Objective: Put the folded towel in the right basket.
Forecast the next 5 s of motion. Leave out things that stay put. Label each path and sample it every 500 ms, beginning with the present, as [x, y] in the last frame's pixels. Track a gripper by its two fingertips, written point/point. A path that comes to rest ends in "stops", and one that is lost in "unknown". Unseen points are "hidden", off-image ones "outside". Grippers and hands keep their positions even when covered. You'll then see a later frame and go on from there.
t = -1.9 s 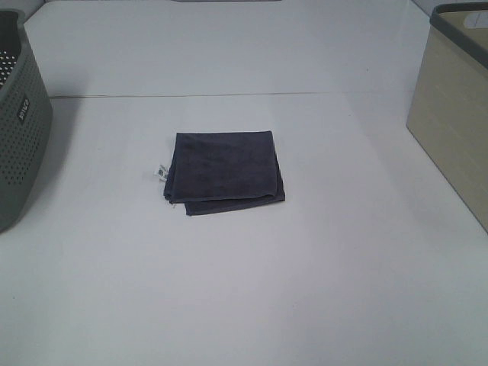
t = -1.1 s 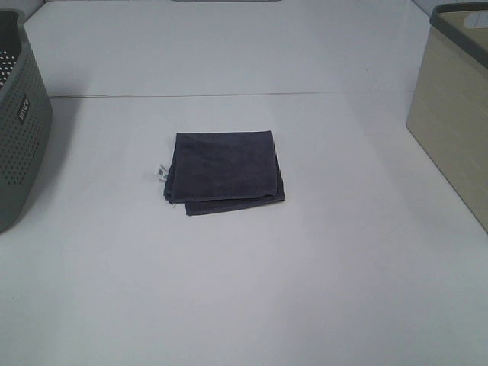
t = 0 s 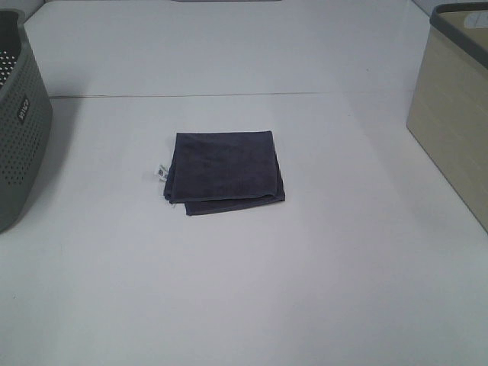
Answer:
dark folded towel: [224, 172] [224, 172] [224, 172] [224, 172] [224, 172] [224, 172] [224, 172] [224, 172] [224, 172] [194, 173] [212, 170]
black robot gripper: outside outside outside outside outside [371, 65]/[431, 111] [299, 107]/[351, 136] [263, 130]/[308, 154] [257, 141]/[298, 165] [217, 175]/[235, 177] [237, 171]/[249, 169]

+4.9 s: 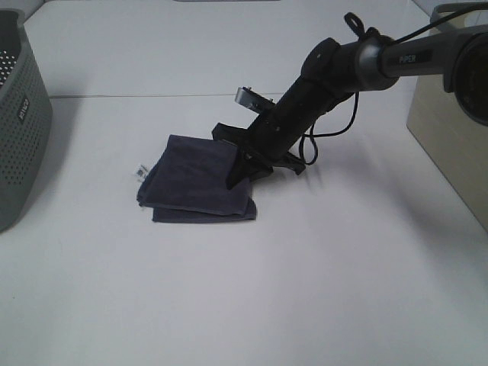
dark folded towel: [201, 180] [283, 103] hidden hidden hidden hidden hidden hidden hidden hidden hidden
black robot gripper: [230, 185]/[242, 183] [283, 74]/[294, 74] outside outside outside outside outside outside outside outside outside

